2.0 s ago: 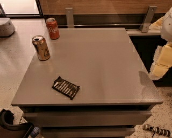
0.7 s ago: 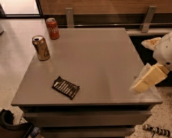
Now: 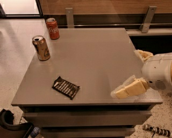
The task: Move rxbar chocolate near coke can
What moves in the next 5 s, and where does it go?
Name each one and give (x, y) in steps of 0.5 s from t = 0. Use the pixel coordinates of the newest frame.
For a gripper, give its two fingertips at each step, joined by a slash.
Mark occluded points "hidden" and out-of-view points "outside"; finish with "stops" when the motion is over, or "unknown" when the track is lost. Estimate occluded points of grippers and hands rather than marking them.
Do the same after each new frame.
black rxbar chocolate bar: (66, 88) (66, 88) (66, 88) (66, 88) (66, 88) (66, 88) (66, 88) (66, 88) (66, 88) (65, 85) (66, 83)
white robot gripper with yellow fingers: (112, 95)/(135, 51) (102, 92)/(129, 50) (98, 89)/(126, 47) (91, 92)/(119, 52) (80, 96)/(106, 58) (72, 98)/(97, 62) (66, 101)/(92, 65) (60, 102)/(87, 67) (56, 101)/(81, 69) (57, 92)/(71, 74) (61, 86)/(69, 76)

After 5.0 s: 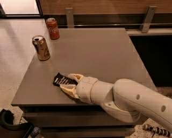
black rxbar chocolate bar: (66, 83) (66, 84) (65, 85) (72, 75) (77, 62) (79, 44) (77, 34) (75, 32) (73, 29) (71, 31) (70, 31)
white robot gripper with yellow fingers: (61, 86)/(69, 76) (60, 87)/(68, 77) (60, 88)/(67, 78) (67, 78)/(74, 69) (74, 65)/(80, 56) (76, 46)/(82, 38) (75, 36)/(80, 28) (73, 32)/(78, 26) (71, 29)/(76, 25) (68, 31)/(74, 26) (67, 31)/(73, 26)

